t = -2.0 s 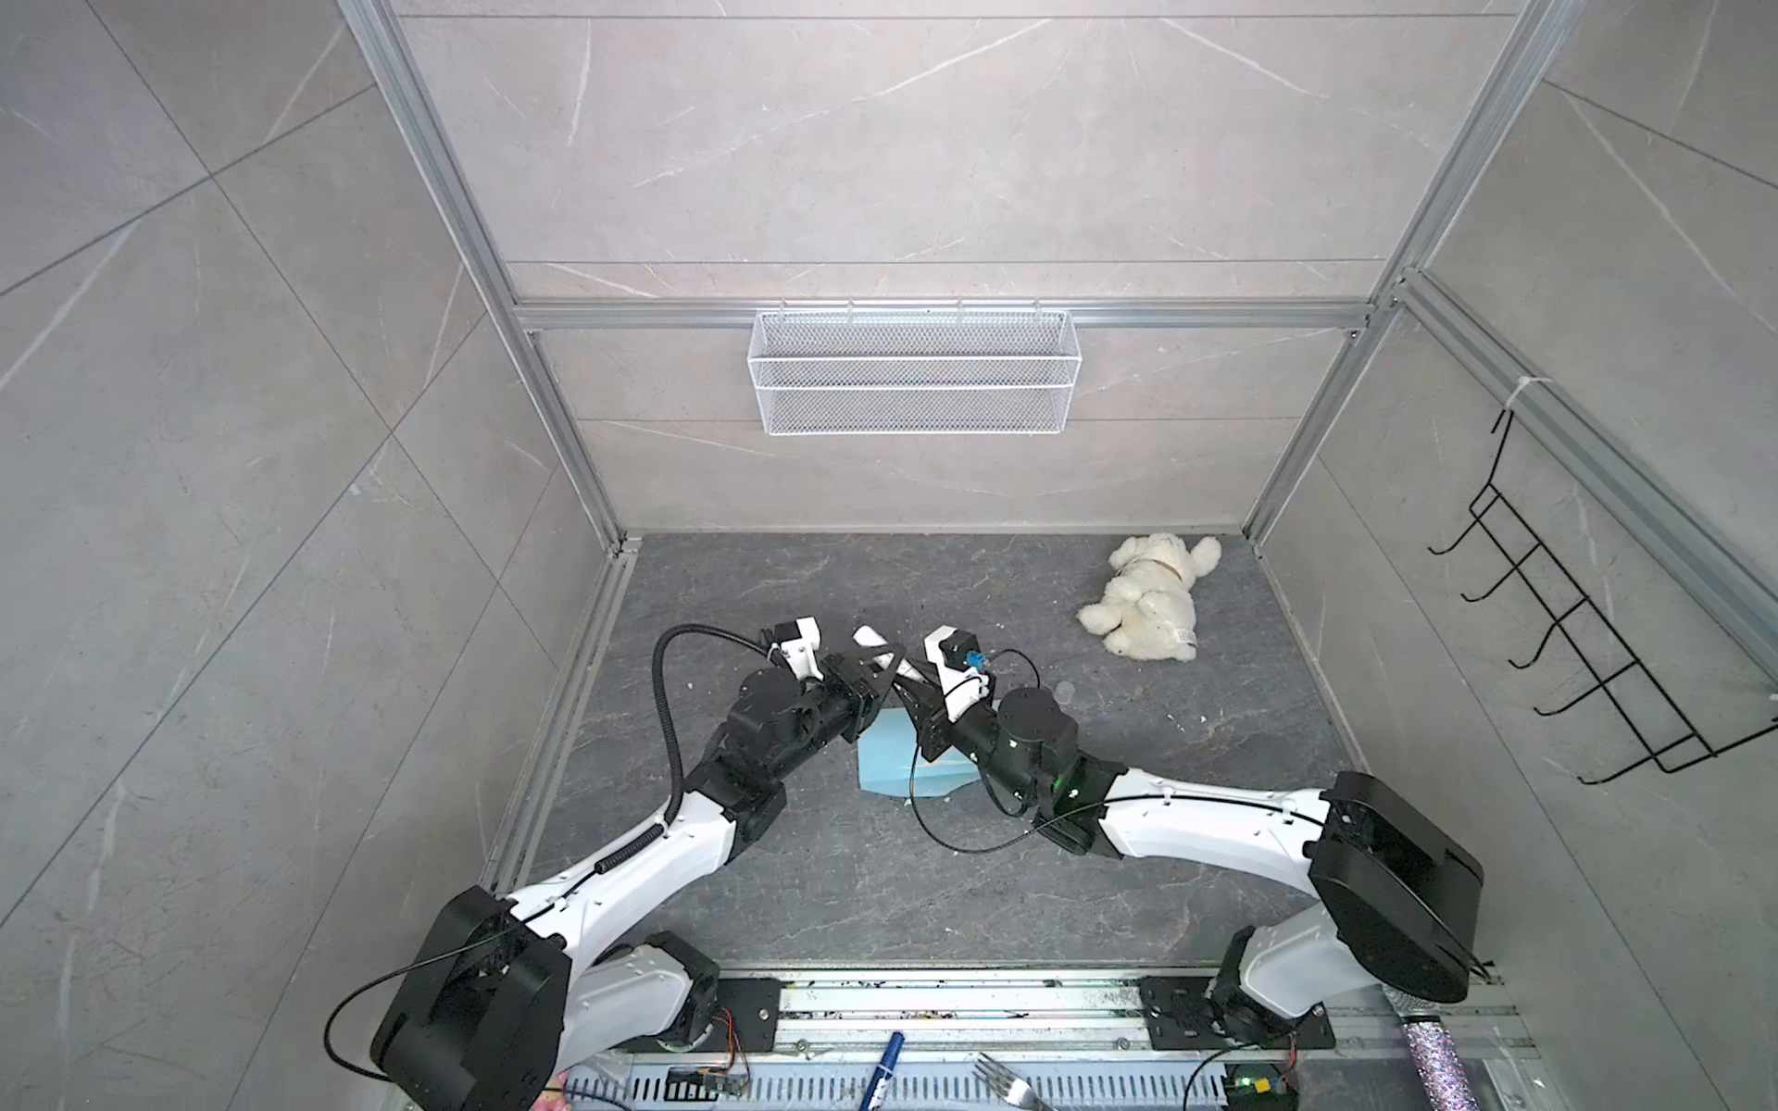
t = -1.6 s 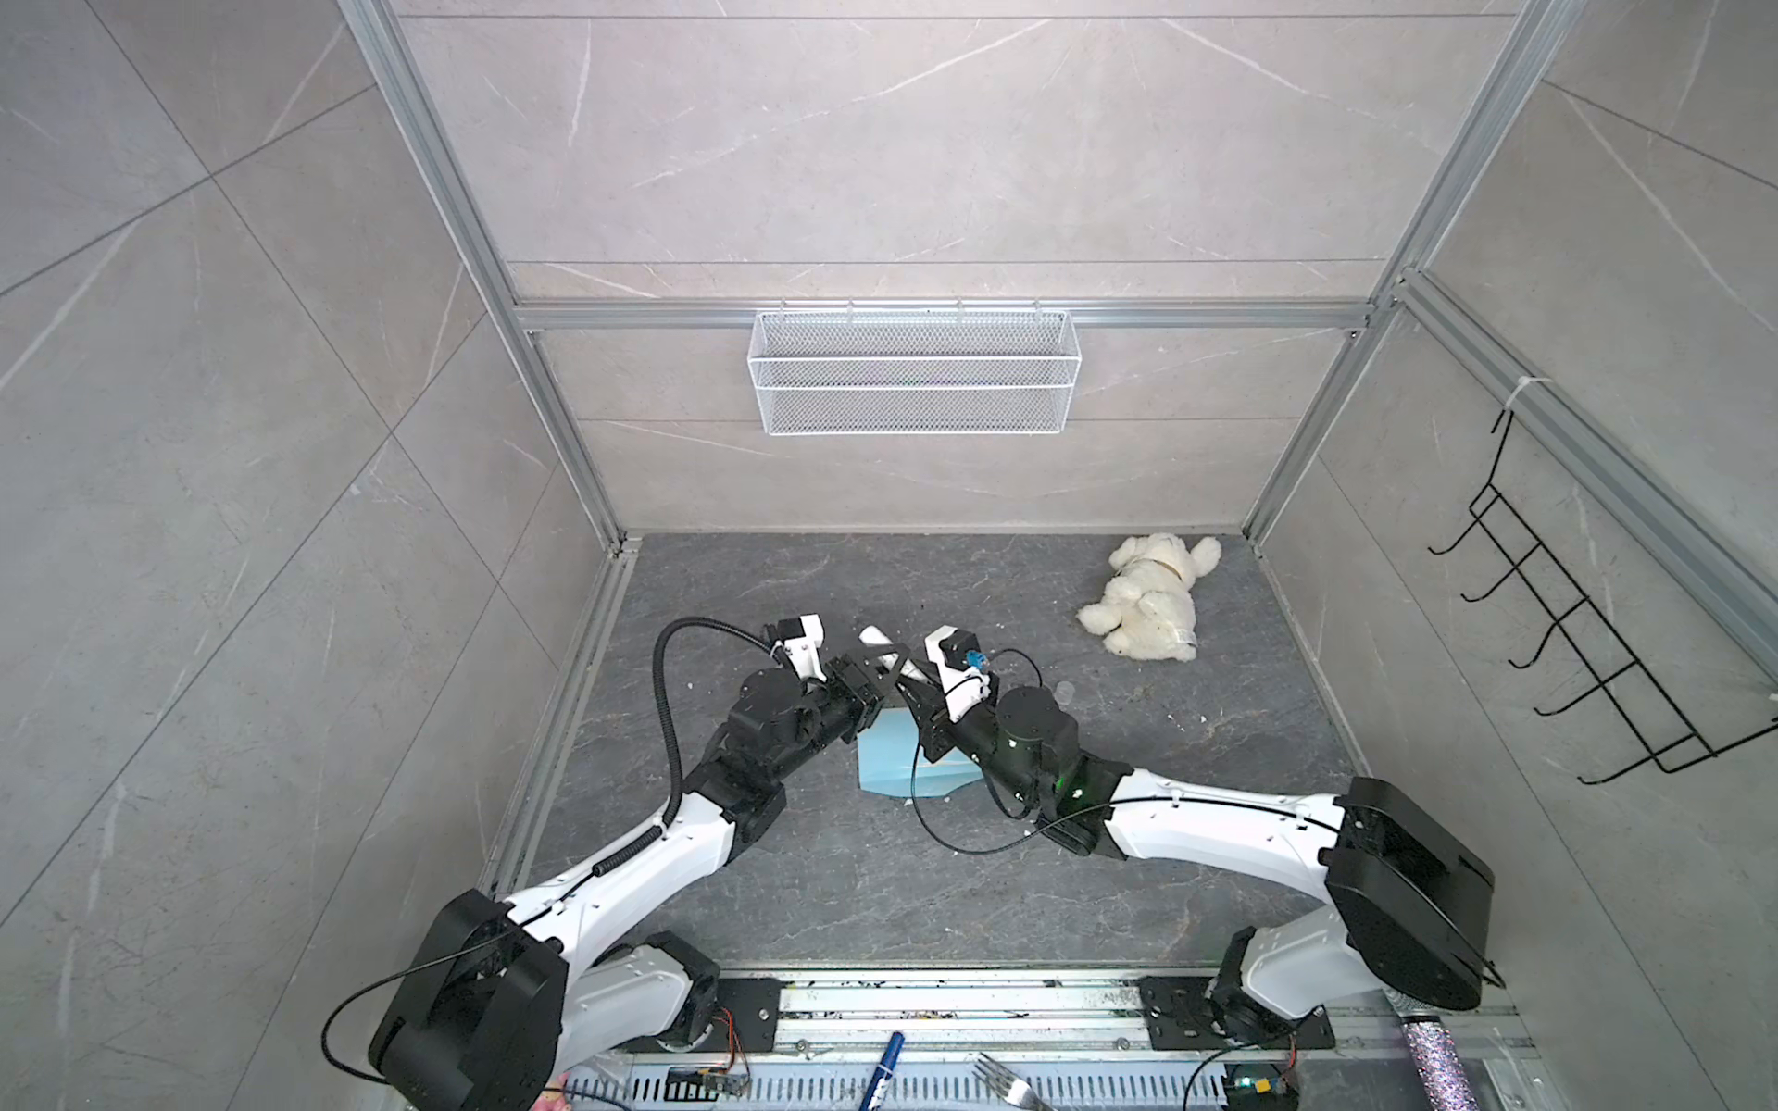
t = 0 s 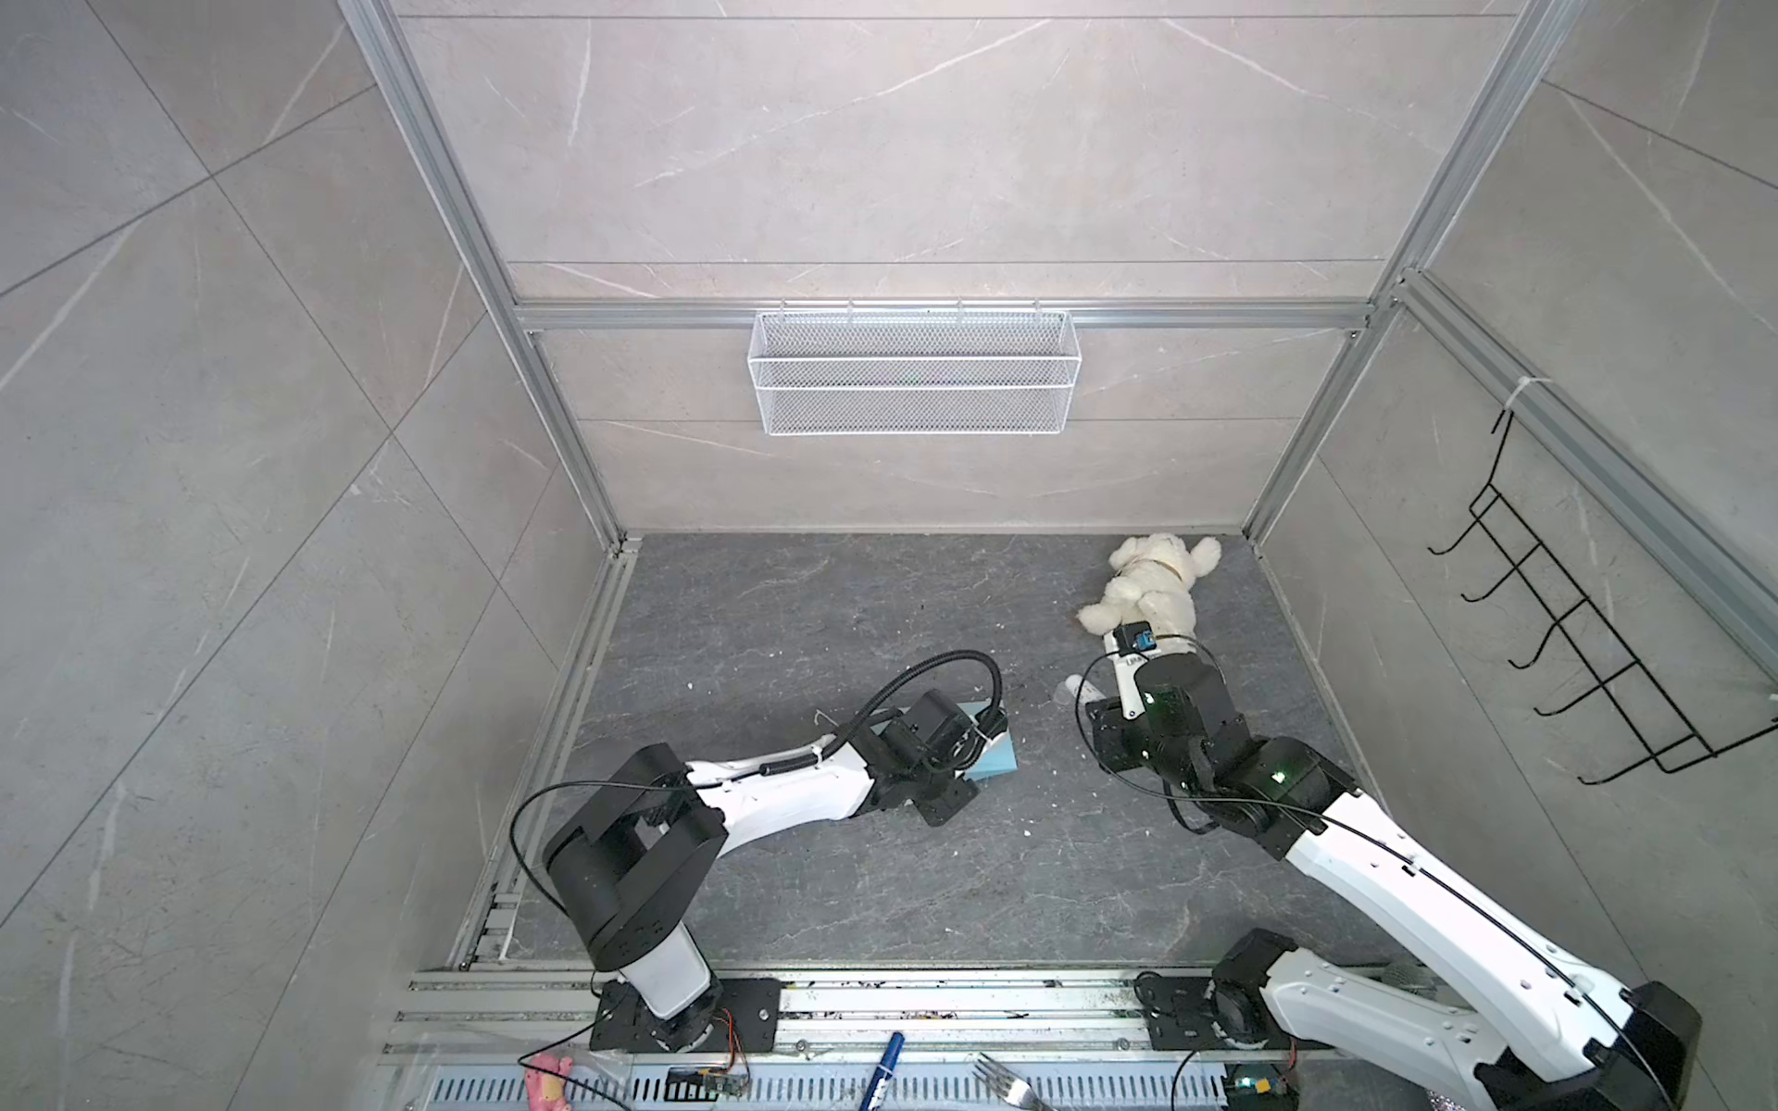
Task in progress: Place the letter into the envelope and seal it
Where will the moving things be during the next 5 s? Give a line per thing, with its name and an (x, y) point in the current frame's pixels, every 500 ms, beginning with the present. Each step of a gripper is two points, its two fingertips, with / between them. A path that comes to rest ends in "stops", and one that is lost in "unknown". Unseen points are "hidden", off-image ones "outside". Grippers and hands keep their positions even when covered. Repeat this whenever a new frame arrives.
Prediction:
white glue stick: (1092, 694) (1125, 708) (1122, 717) (1101, 723) (1081, 728) (1058, 734) (1028, 736) (997, 739) (958, 743) (933, 748) (922, 750)
left gripper: (981, 786)/(967, 800) (983, 792)/(970, 805) (981, 786)/(967, 800) (983, 789)/(968, 805) (985, 792)/(969, 810) (979, 792)/(963, 813) (944, 778)/(930, 808) (908, 764)/(897, 803) (895, 770)/(885, 807) (886, 775)/(878, 810) (886, 783)/(878, 817)
right gripper: (1086, 711)/(1103, 697) (1117, 719)/(1136, 708) (1117, 728)/(1136, 717) (1098, 732)/(1115, 720) (1079, 736)/(1095, 723) (1057, 740)/(1071, 727) (1023, 743)/(1038, 736) (989, 747)/(1006, 744) (949, 747)/(968, 748) (924, 751)/(944, 751) (914, 753)/(933, 753)

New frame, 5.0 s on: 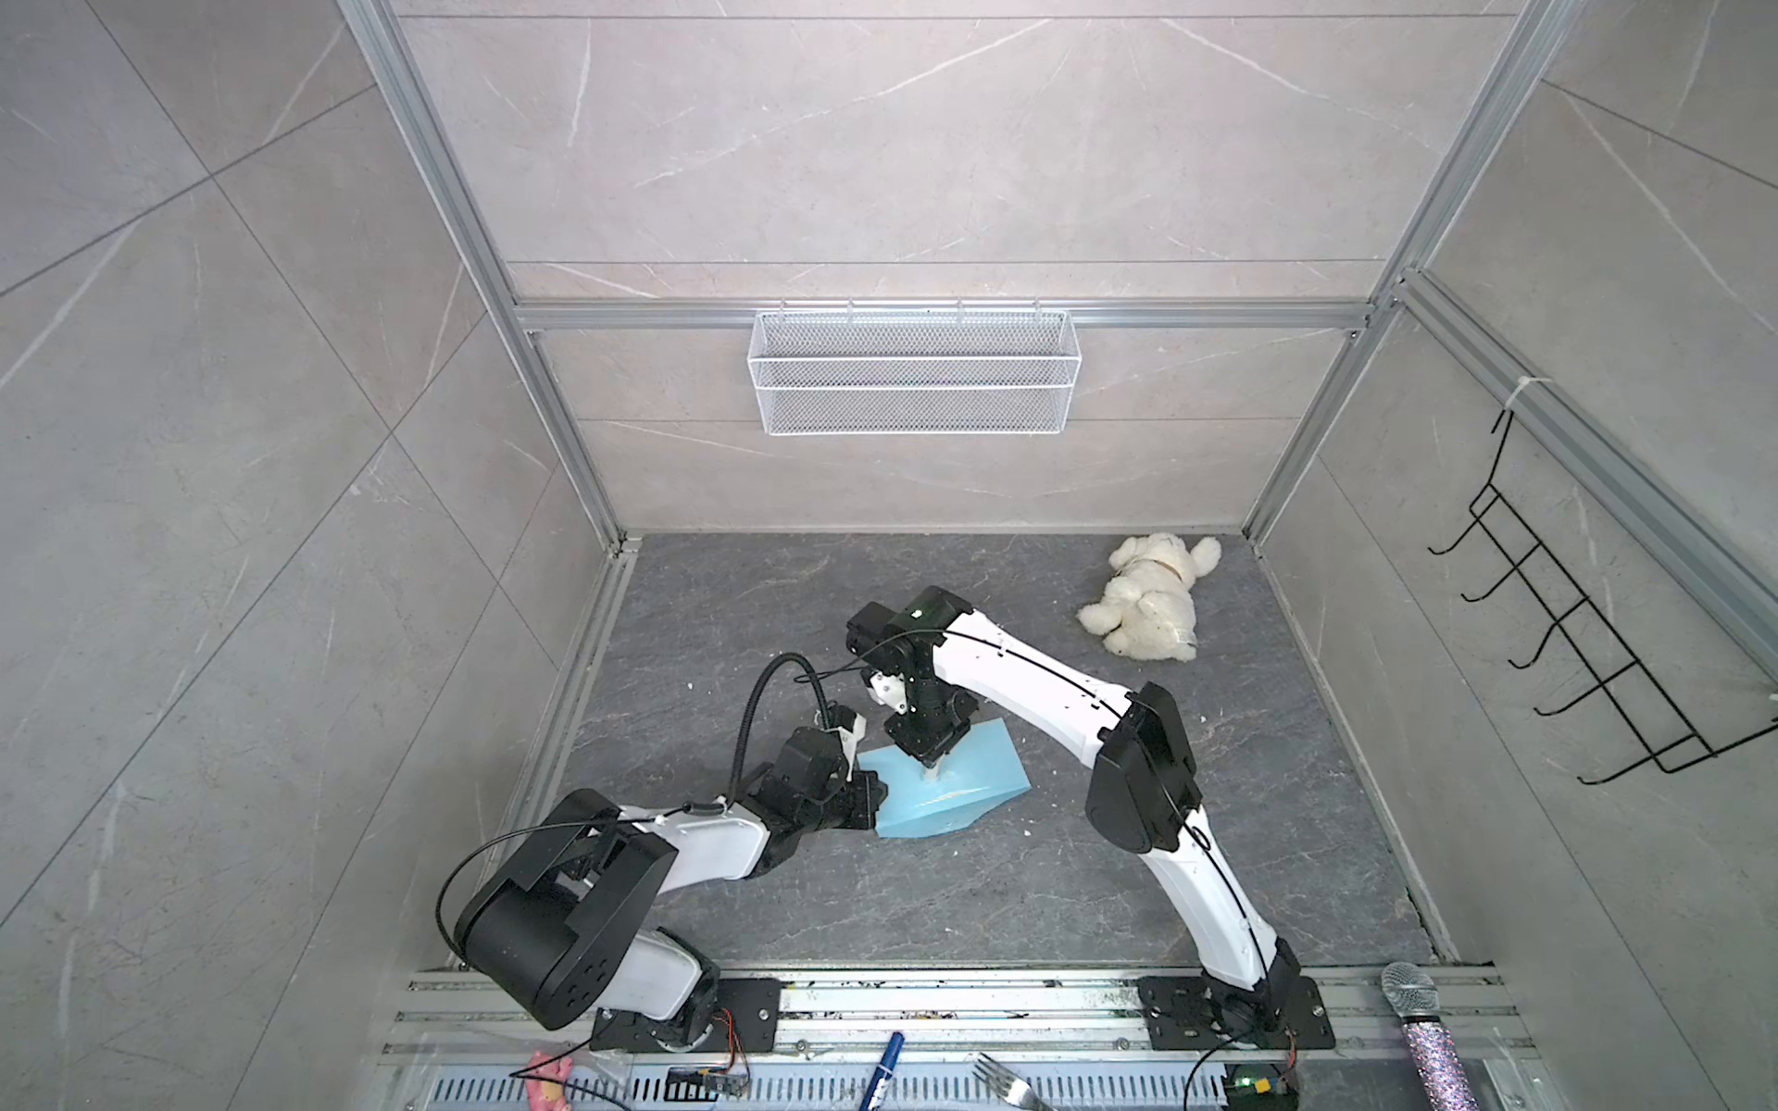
white glue stick: (922, 750) (920, 753) (920, 753) (920, 753) (920, 753) (928, 750) (944, 744) (964, 739) (986, 733) (953, 730) (922, 744)
right gripper: (914, 753)/(933, 753) (908, 755)/(931, 755) (908, 755)/(931, 755) (908, 755)/(931, 755) (908, 755)/(931, 755) (920, 755)/(939, 750) (936, 750)/(956, 744) (956, 744)/(975, 739) (978, 739)/(997, 733) (944, 739)/(964, 730) (914, 753)/(933, 744)

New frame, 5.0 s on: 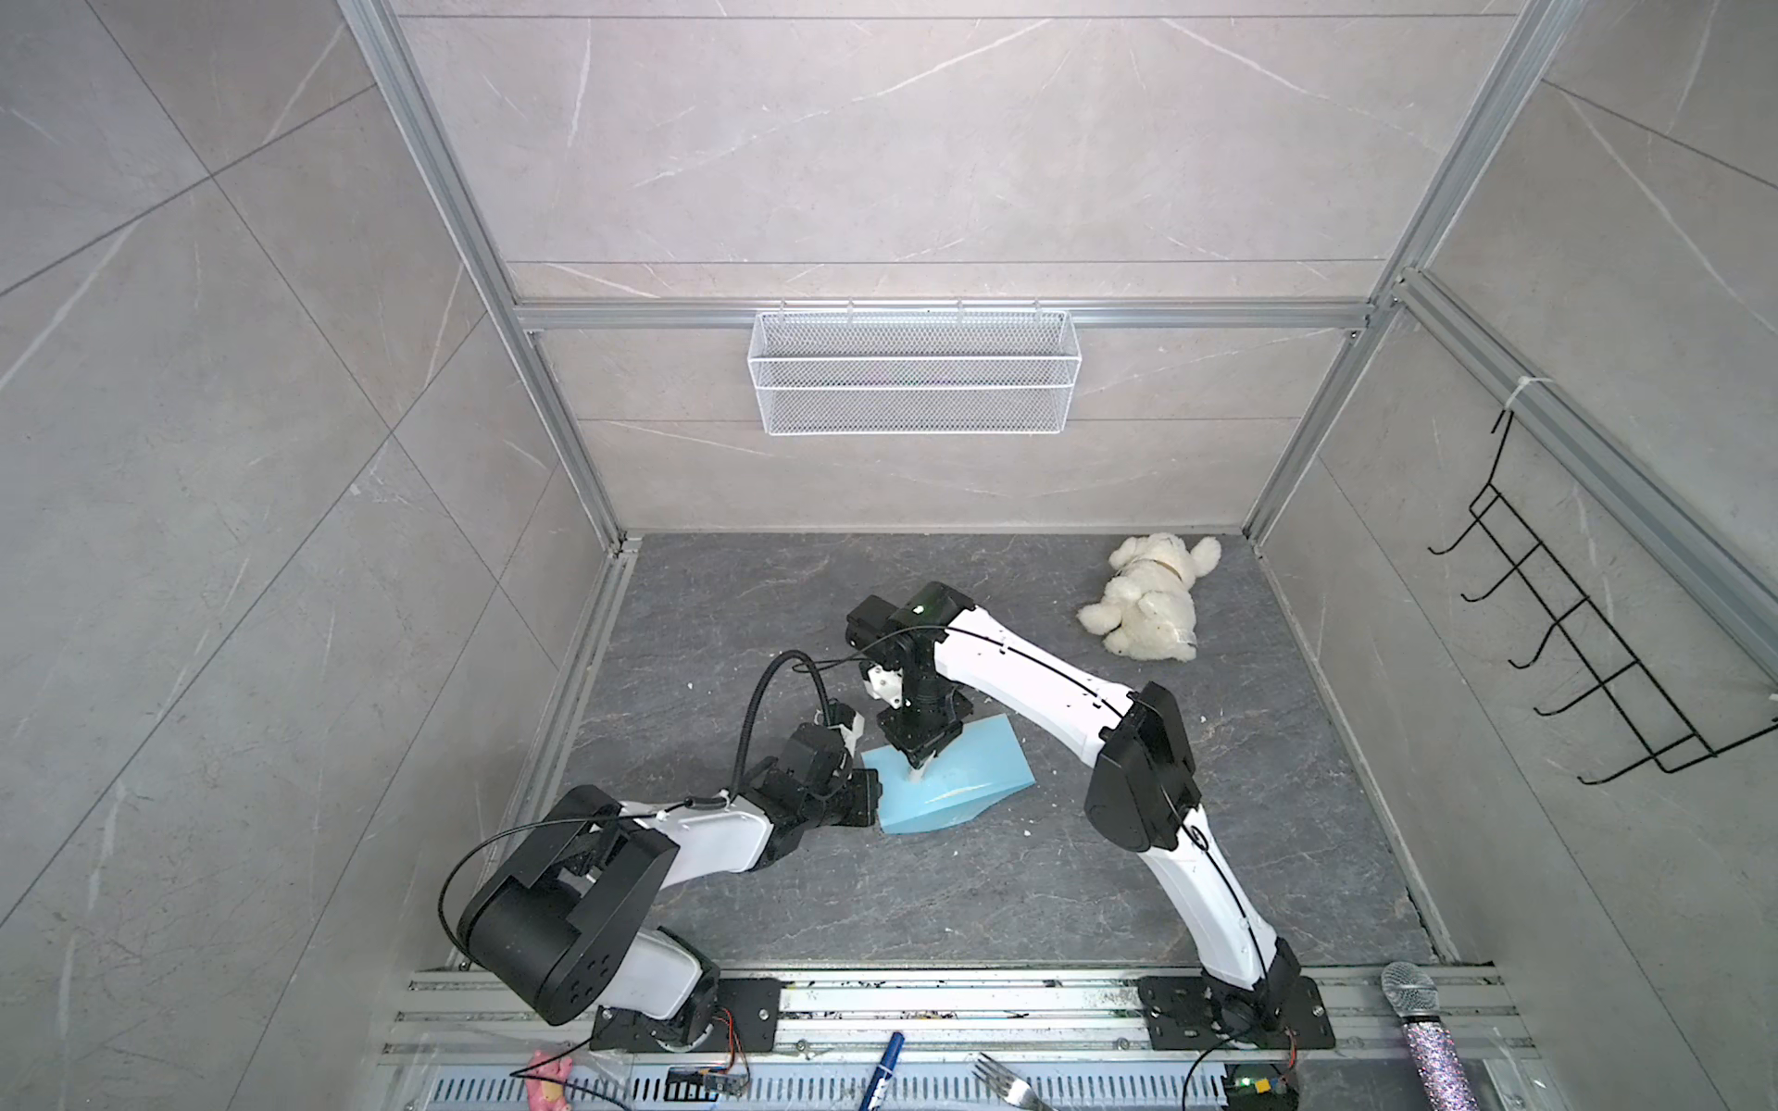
white glue stick: (922, 744) (917, 758) (920, 758) (929, 756) (935, 749) (947, 729) (959, 707) (967, 682) (956, 662) (941, 661) (928, 668)
left gripper: (881, 783)/(875, 817) (881, 783)/(875, 817) (881, 783)/(875, 817) (881, 783)/(875, 817) (881, 783)/(875, 817) (887, 755)/(878, 793) (894, 720)/(881, 763) (903, 683)/(883, 730) (898, 663)/(887, 711) (894, 659)/(911, 696) (915, 654)/(917, 691)
right gripper: (914, 753)/(933, 744) (908, 764)/(928, 758) (911, 763)/(931, 758) (921, 761)/(940, 756) (927, 754)/(946, 749) (940, 736)/(958, 728) (955, 716)/(970, 705) (965, 694)/(979, 680) (962, 679)/(976, 666) (945, 678)/(959, 667) (932, 686)/(946, 674)

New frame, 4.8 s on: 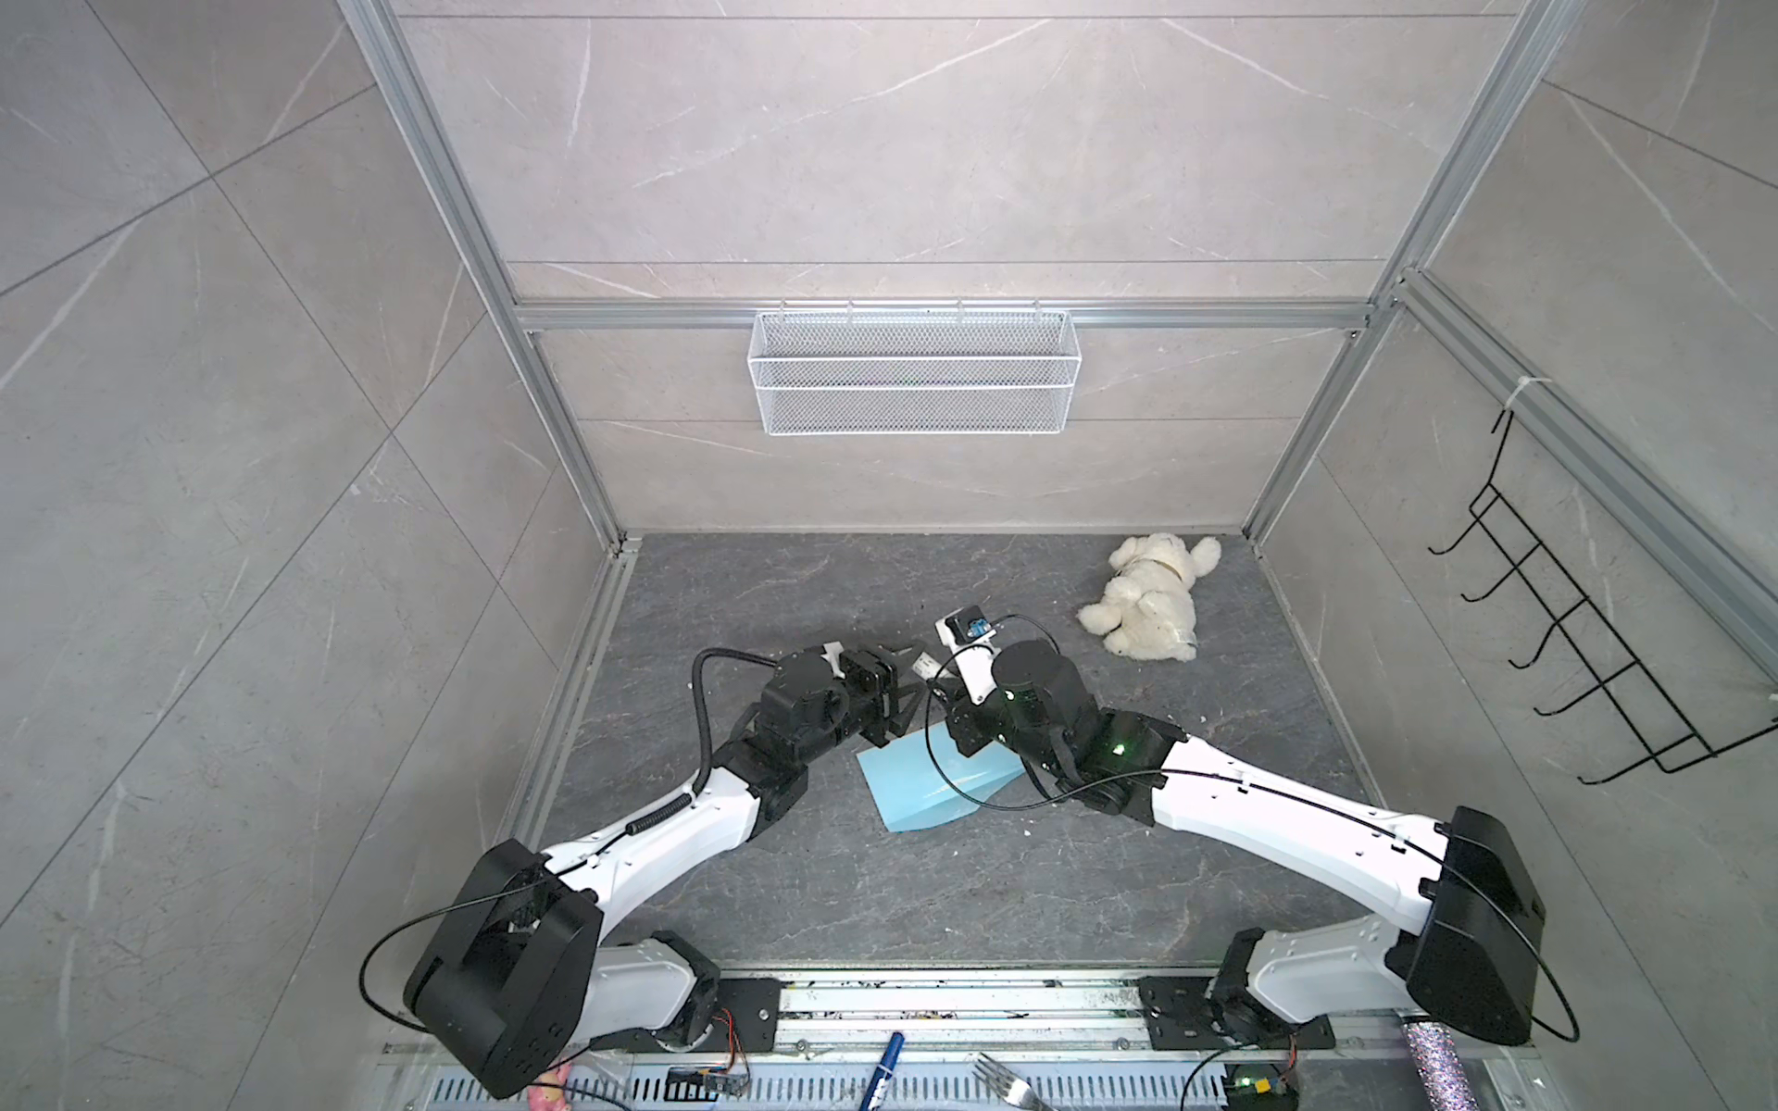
white glue stick: (931, 669) (924, 666) (920, 664) (913, 662) (894, 668) (881, 676) (877, 684) (874, 691) stops
left gripper: (914, 653)/(917, 692) (917, 658)/(917, 690) (920, 661)/(916, 688) (922, 653)/(910, 678) (908, 662)/(899, 683) (898, 670)/(889, 690) (893, 679)/(885, 698) (891, 687)/(882, 705) (889, 689)/(881, 709) stops
right gripper: (933, 686)/(947, 675) (930, 686)/(944, 673) (928, 686)/(942, 672) (920, 692)/(944, 678) (967, 693)/(981, 718) (992, 713)/(997, 756) (979, 757)/(983, 787) (962, 789)/(971, 807) (967, 790)/(975, 804) (973, 769)/(982, 783) (982, 766)/(994, 780)

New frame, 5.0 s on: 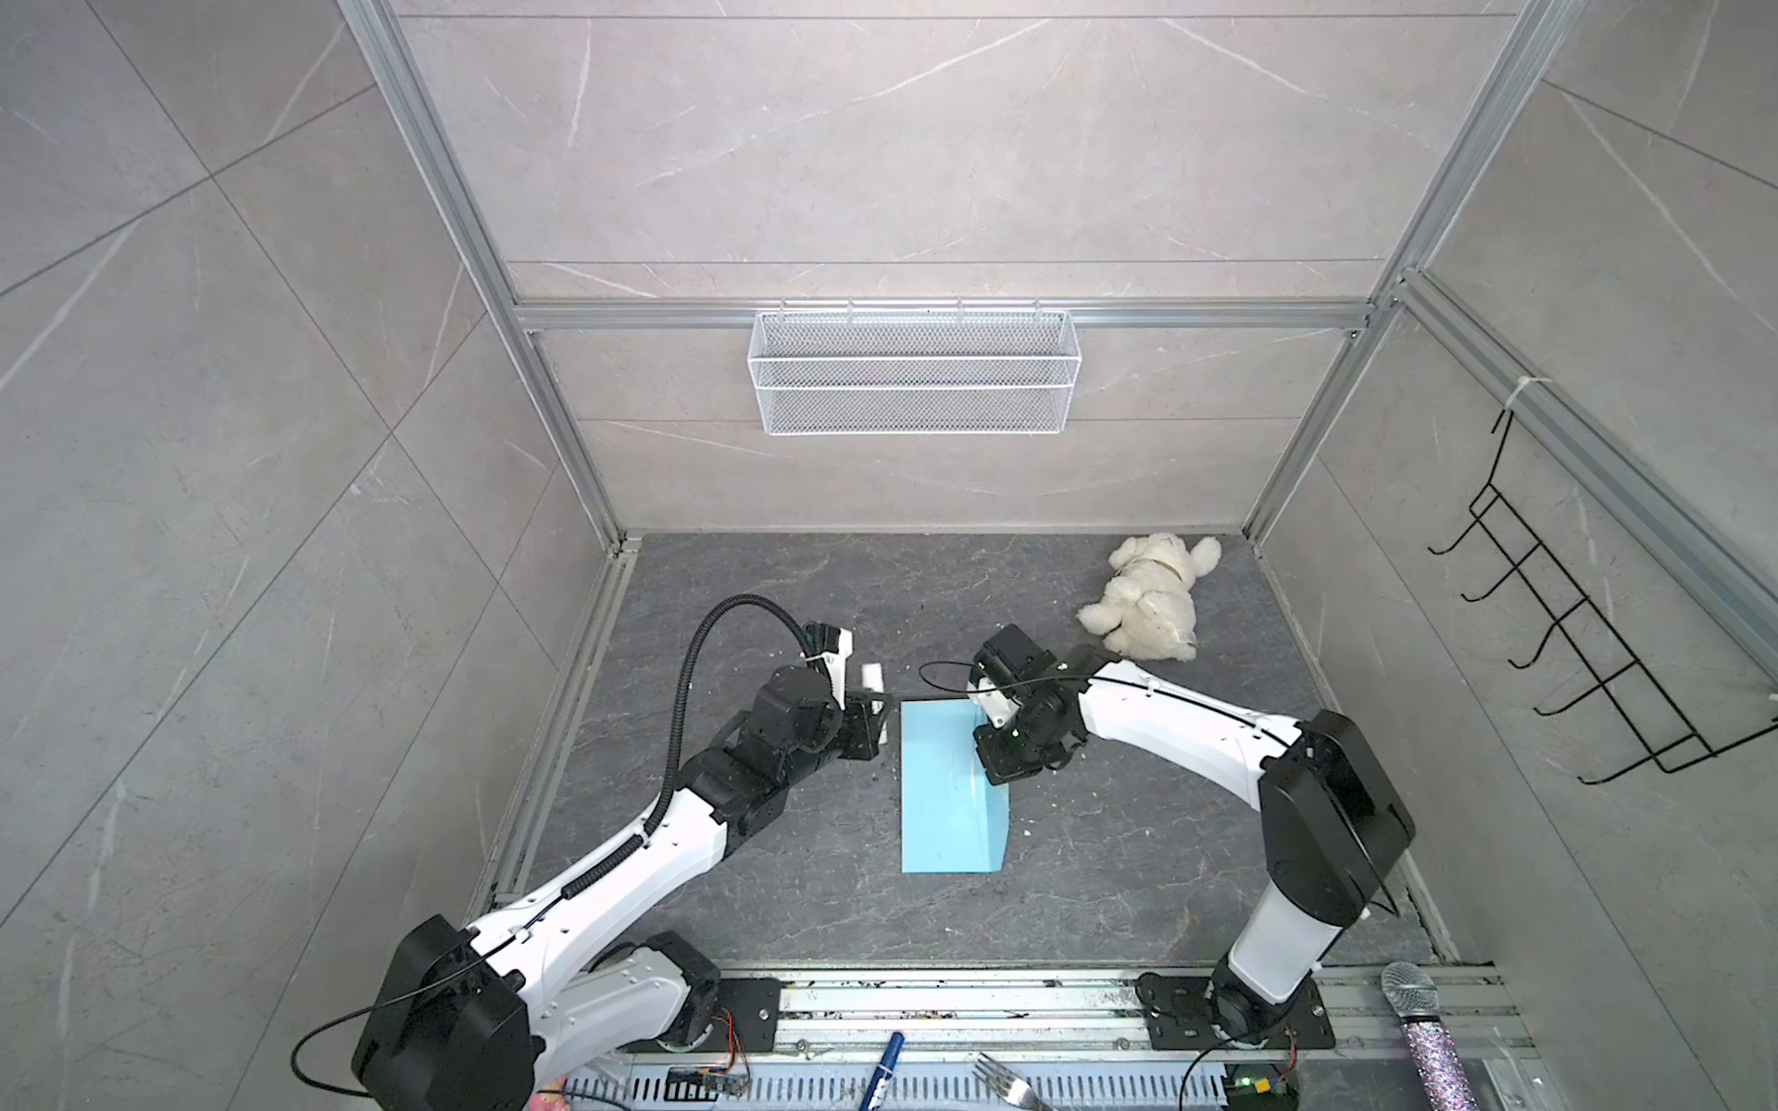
white glue stick: (872, 703) (875, 714) (889, 725) (893, 730) stops
left gripper: (886, 700)/(881, 719) (889, 711)/(883, 730) (903, 728)/(895, 750) (907, 735)/(899, 757) (911, 743)/(903, 765) stops
right gripper: (983, 767)/(995, 780) (967, 755)/(981, 767) (1006, 719)/(1017, 739) (1000, 730)/(1010, 747) (995, 741)/(1004, 756) (982, 752)/(991, 765) (957, 764)/(967, 774) (938, 773)/(949, 781) (933, 777)/(944, 785) (935, 785)/(946, 794) (945, 799)/(956, 807)

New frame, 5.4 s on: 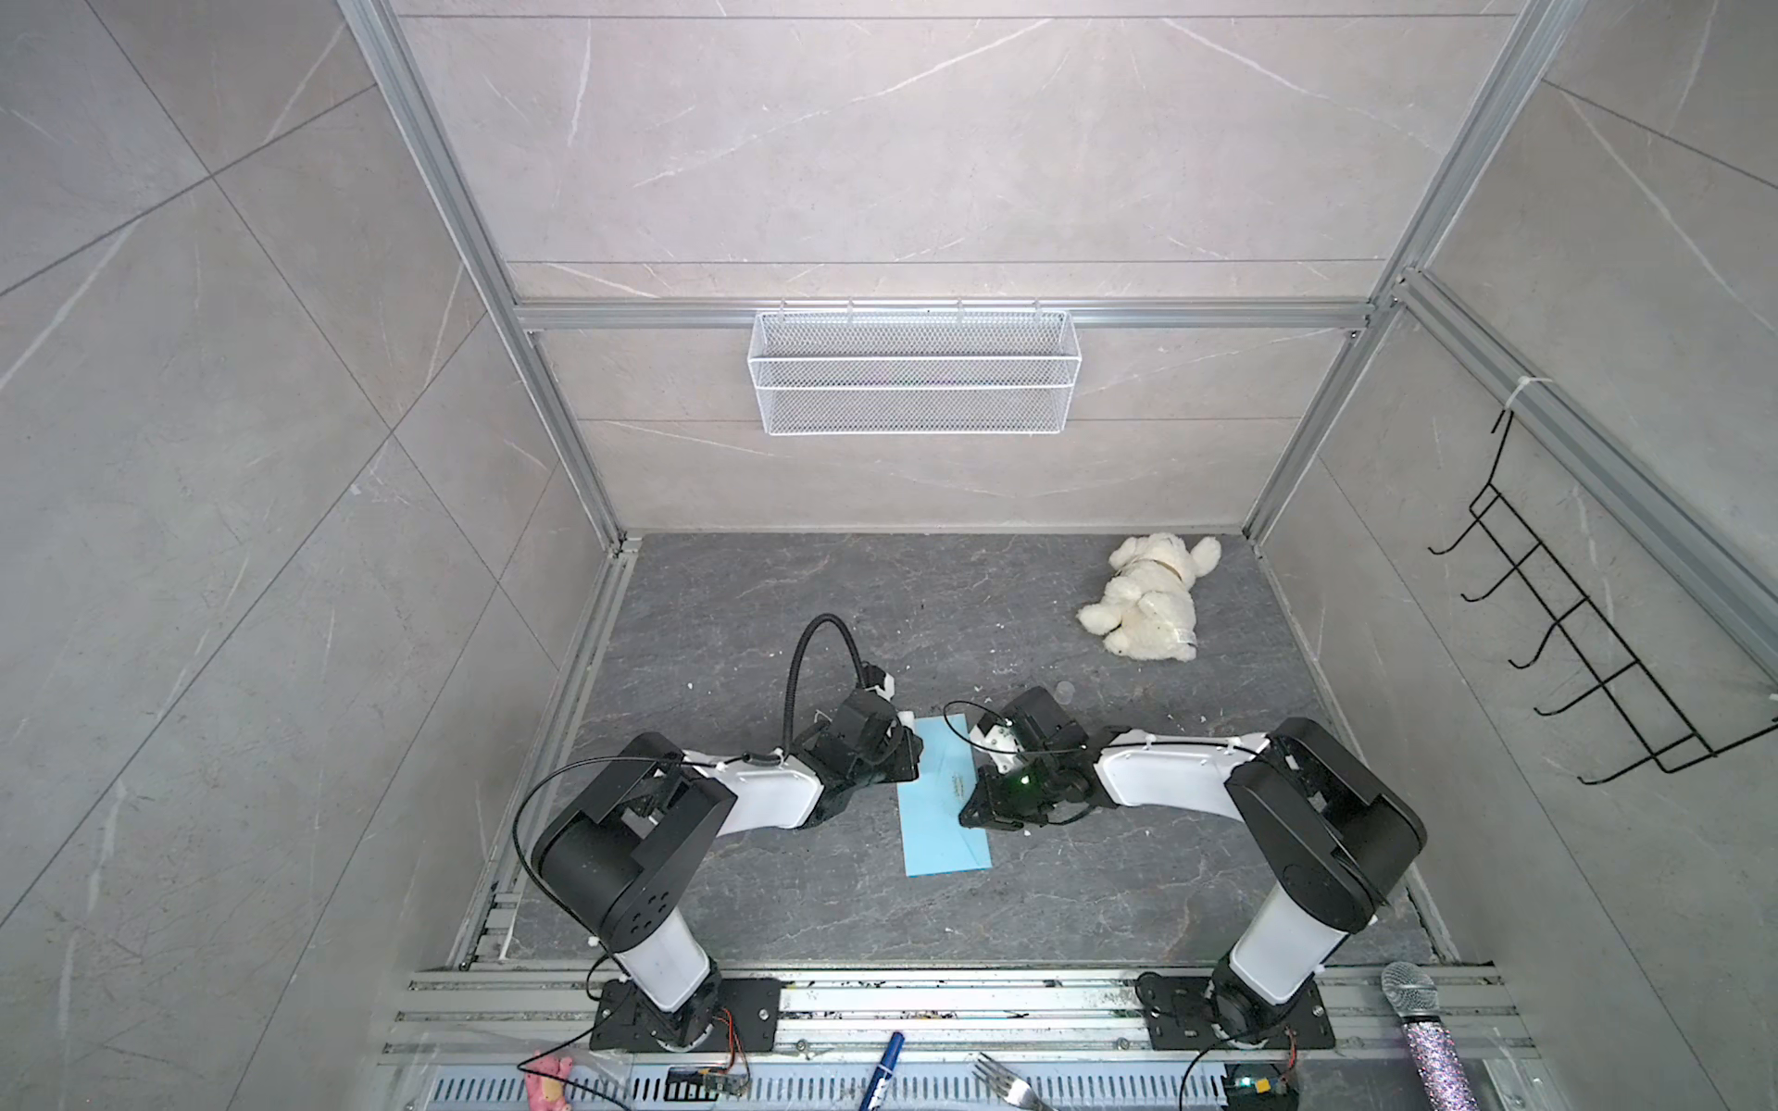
right gripper: (959, 817)/(970, 825) (954, 812)/(965, 820) (948, 805)/(959, 814) (936, 789)/(947, 797) (941, 758)/(952, 766) (942, 753)/(953, 762) (940, 780)/(951, 788) (952, 808)/(963, 816) (949, 798)/(960, 807) (941, 763)/(952, 772) (944, 758)/(956, 767)

